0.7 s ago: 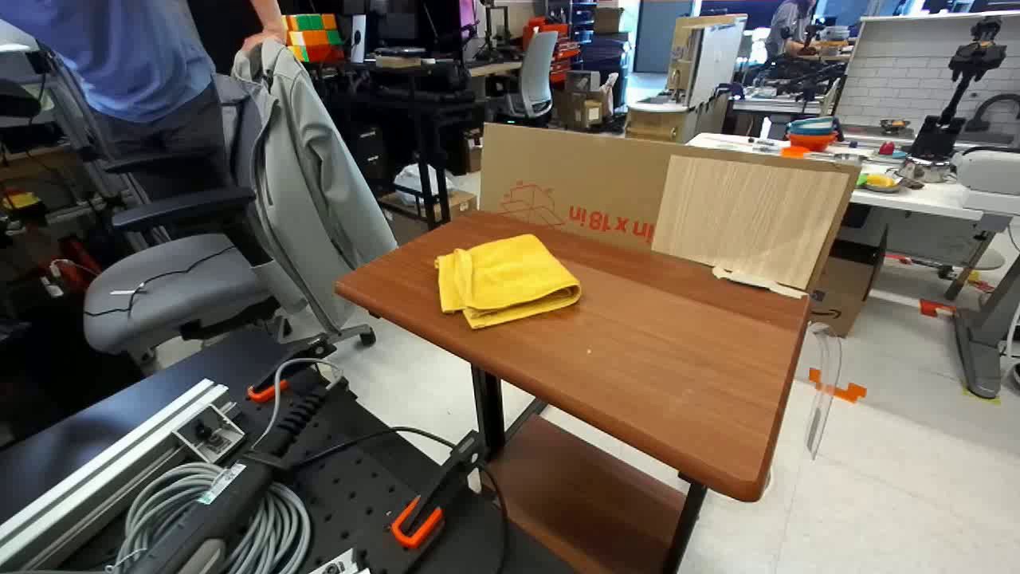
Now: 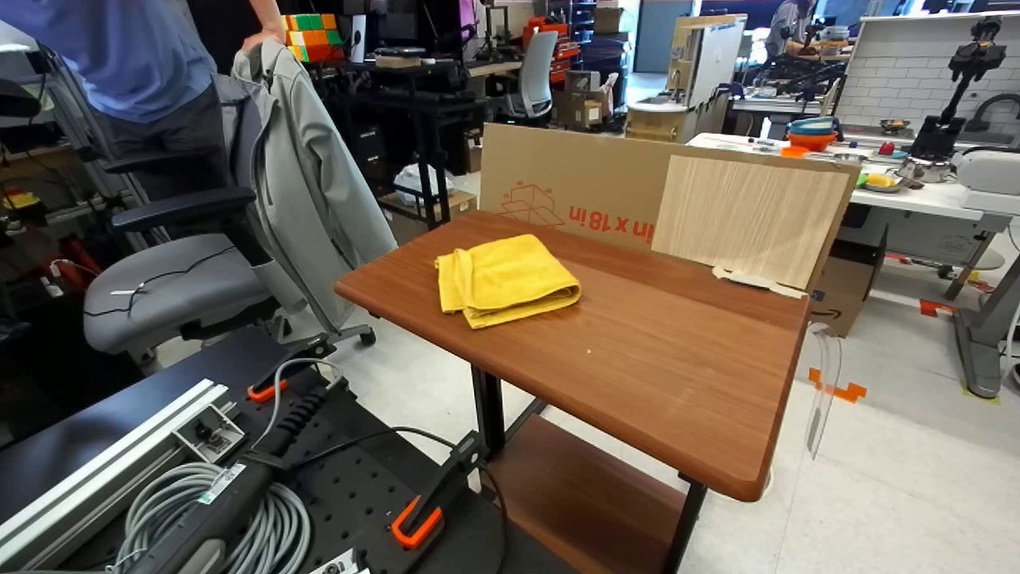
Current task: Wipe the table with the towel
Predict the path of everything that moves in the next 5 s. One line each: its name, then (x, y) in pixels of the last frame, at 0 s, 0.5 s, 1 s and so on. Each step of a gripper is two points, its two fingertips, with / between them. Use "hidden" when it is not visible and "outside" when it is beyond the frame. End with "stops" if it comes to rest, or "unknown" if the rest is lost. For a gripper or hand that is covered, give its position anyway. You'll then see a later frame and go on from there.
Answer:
yellow towel: (505, 281) (505, 281) (505, 281) (505, 281) (505, 281) (506, 280) (508, 279) (529, 285) (618, 311) (726, 343) (726, 322)
gripper: outside outside (469, 117)/(450, 87) (485, 132)/(468, 102) (497, 210)/(488, 175) (514, 280)/(514, 247) (523, 287)/(523, 256) (541, 299)/(544, 267) (636, 327)/(647, 288) (731, 387)/(760, 348) (733, 328)/(767, 296)

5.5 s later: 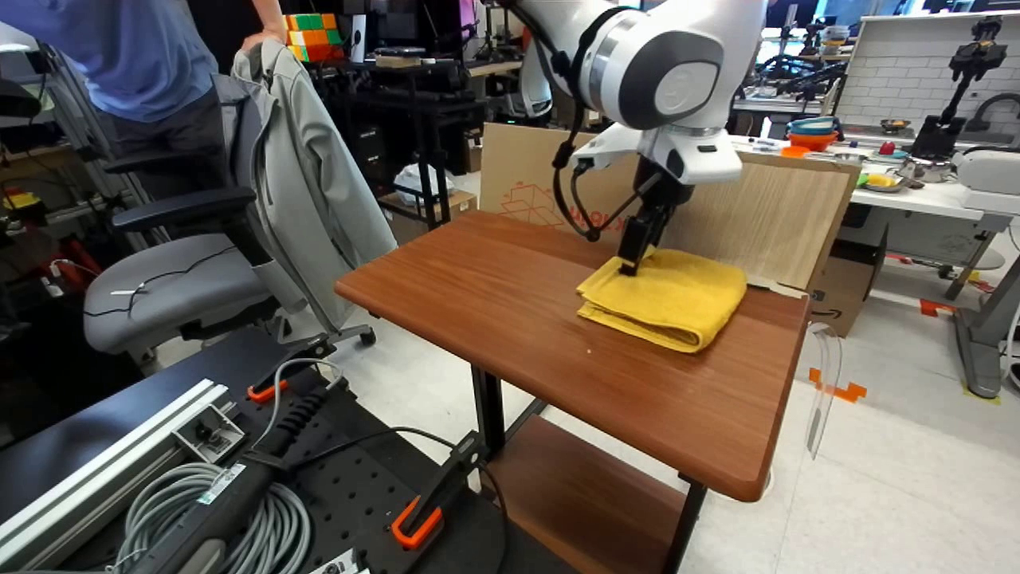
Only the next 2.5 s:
yellow towel: (665, 297) (636, 305) (577, 311) (504, 305) (488, 302) (484, 289)
gripper: (628, 276)/(649, 247) (603, 302)/(617, 270) (532, 313)/(534, 278) (444, 310)/(441, 276) (450, 313)/(448, 278) (444, 298)/(442, 266)

